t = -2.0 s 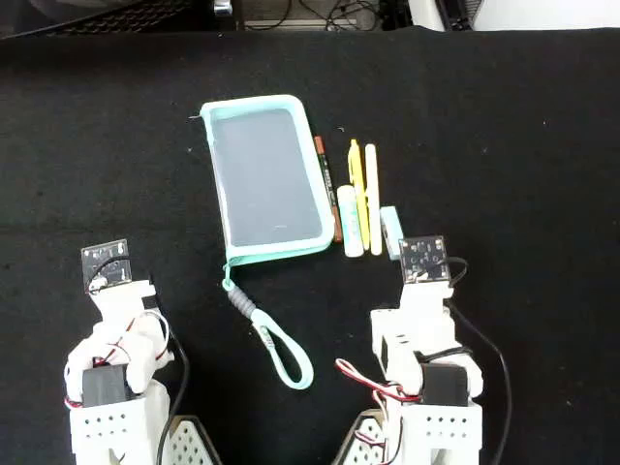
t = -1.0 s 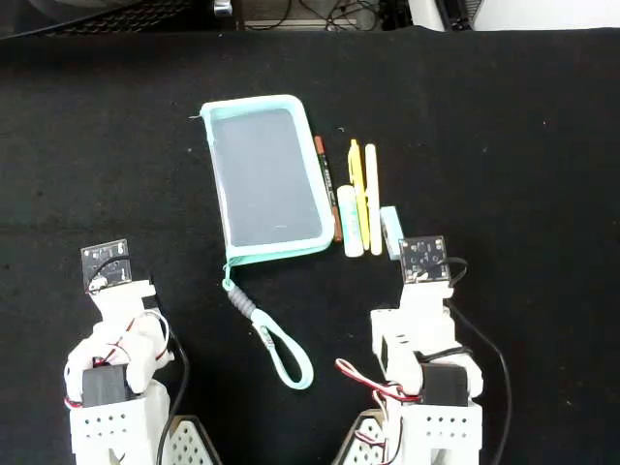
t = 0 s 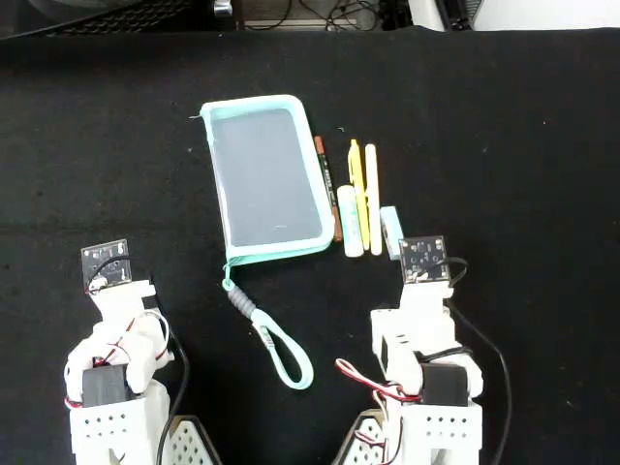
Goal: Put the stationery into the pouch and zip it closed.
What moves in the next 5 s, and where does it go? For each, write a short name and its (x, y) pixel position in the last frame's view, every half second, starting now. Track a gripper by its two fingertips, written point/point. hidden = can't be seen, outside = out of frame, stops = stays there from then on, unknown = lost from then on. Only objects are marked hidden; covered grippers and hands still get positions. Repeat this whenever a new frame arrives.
right gripper: (412, 310)/(419, 310) (412, 310)/(419, 310) (372, 315)/(380, 312) (305, 323)/(313, 316) (257, 326)/(269, 310) (239, 321)/(258, 292) (234, 307)/(255, 281) (232, 296)/(254, 275) (235, 300)/(255, 281) (237, 300)/(251, 287) (252, 301)/(264, 289)

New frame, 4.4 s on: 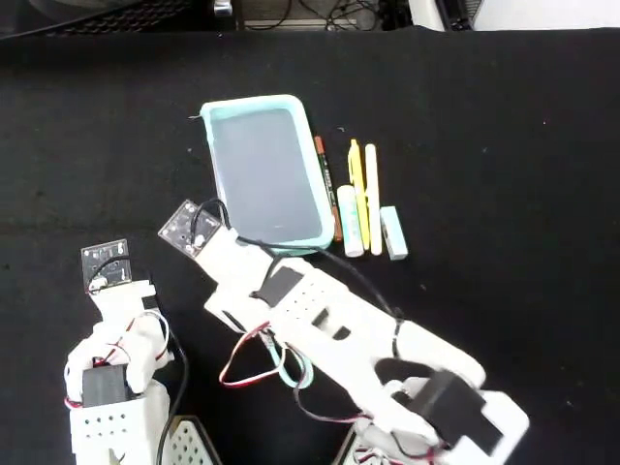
right gripper: (234, 300)/(248, 287) (249, 301)/(262, 289) (264, 301)/(275, 291) (279, 301)/(289, 293) (265, 297)/(281, 281) (266, 298)/(280, 283) (270, 299)/(282, 288) (269, 300)/(284, 284) (260, 303)/(279, 282) (257, 303)/(274, 285) (267, 299)/(277, 288)

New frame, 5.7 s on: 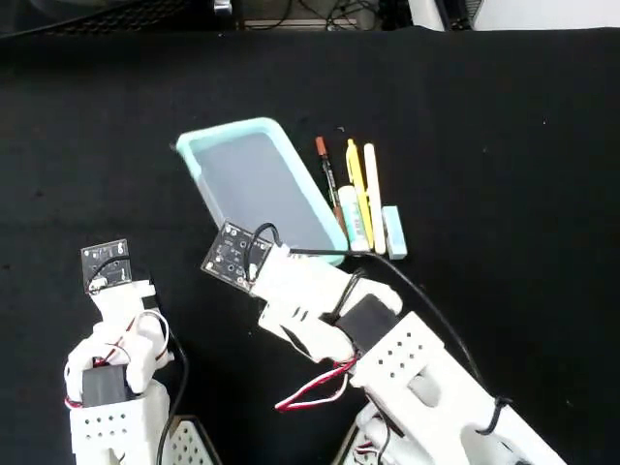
teal mesh zipper pouch: (261, 201) (259, 217) stops
right gripper: (284, 311)/(293, 301) (298, 339)/(307, 329) (293, 334)/(306, 319) (289, 324)/(307, 303) (295, 318)/(311, 303) (300, 318)/(311, 308) (297, 318)/(312, 303) (293, 316)/(314, 296) (291, 310)/(310, 292) (289, 304)/(307, 287) (290, 300)/(304, 286)

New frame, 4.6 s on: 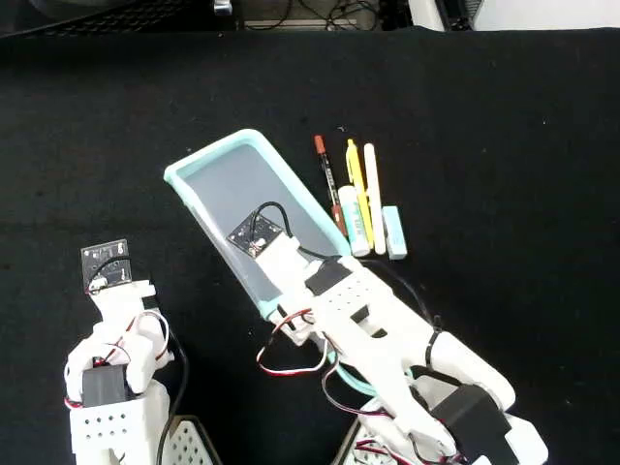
teal mesh zipper pouch: (258, 221) (257, 219) (256, 218) (255, 196) (246, 177) (236, 173) (232, 175) (227, 174) (219, 173) (213, 176) (224, 175)
left gripper: (126, 312)/(134, 310) (126, 312)/(134, 310) (126, 312)/(134, 310) (127, 284)/(134, 282) (128, 236)/(151, 230) (139, 228)/(188, 217) (154, 220)/(204, 216) (160, 211)/(198, 209) (154, 209)/(172, 207) (141, 211)/(150, 212) (161, 216)/(171, 217)
right gripper: (289, 303)/(306, 286) (291, 299)/(304, 286) (293, 294)/(301, 286) (293, 249)/(300, 241) (269, 208)/(276, 200) (247, 201)/(255, 193) (242, 204)/(249, 196) (237, 207)/(249, 196) (238, 212)/(258, 190) (240, 239)/(265, 211) (232, 288)/(257, 259)

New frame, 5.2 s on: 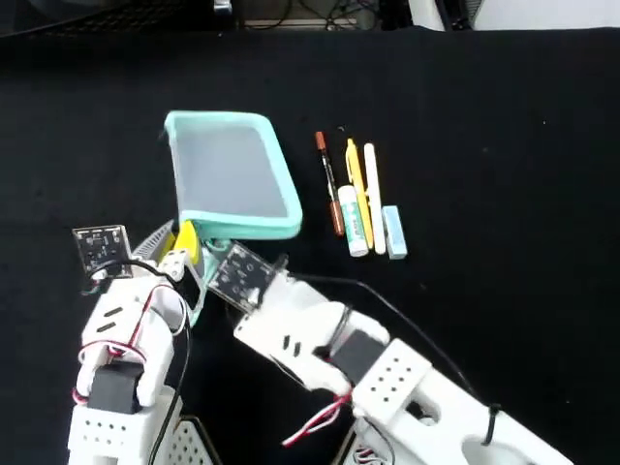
teal mesh zipper pouch: (232, 175) (231, 173) (229, 170) (220, 167) (202, 163) (202, 167) (219, 171) (217, 179) (212, 185) stops
left gripper: (175, 220)/(187, 220) (172, 219)/(182, 219) (168, 219)/(177, 218) (161, 218)/(168, 217) (150, 220)/(157, 218) (151, 220)/(157, 219) (191, 228)/(198, 229) (185, 228)/(192, 228) (162, 226)/(168, 225) (132, 228)/(139, 226) (103, 229)/(109, 227)
right gripper: (229, 305)/(254, 275) (220, 279)/(244, 255) (211, 258)/(234, 240) (203, 248)/(222, 234) (194, 242)/(204, 234) (214, 244)/(222, 237) (248, 261)/(256, 254) (261, 270)/(270, 263) (269, 274)/(278, 266) (274, 274)/(285, 265) (280, 274)/(291, 265)

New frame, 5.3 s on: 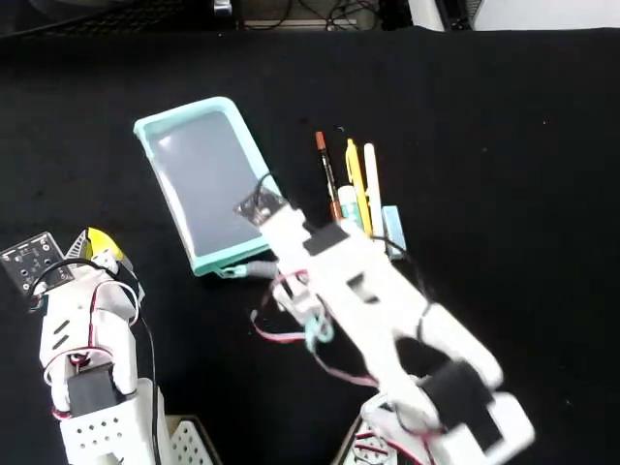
teal mesh zipper pouch: (209, 185) (211, 185) (213, 186) (215, 186) (215, 186) (215, 187) (215, 187) (207, 170) (205, 174) stops
left gripper: (85, 230)/(91, 228) (85, 230)/(91, 228) (85, 230)/(91, 228) (85, 230)/(91, 228) (85, 230)/(91, 228) (85, 230)/(91, 228) (85, 230)/(91, 228) (119, 227)/(127, 225) (139, 226)/(162, 221) (146, 230)/(175, 226) (149, 234)/(182, 232)
right gripper: (283, 274)/(295, 264) (268, 277)/(282, 264) (253, 281)/(269, 264) (237, 284)/(256, 264) (234, 282)/(255, 257) (234, 264)/(250, 246) (236, 256)/(245, 247) (225, 223)/(233, 214) (217, 227)/(225, 218) stops

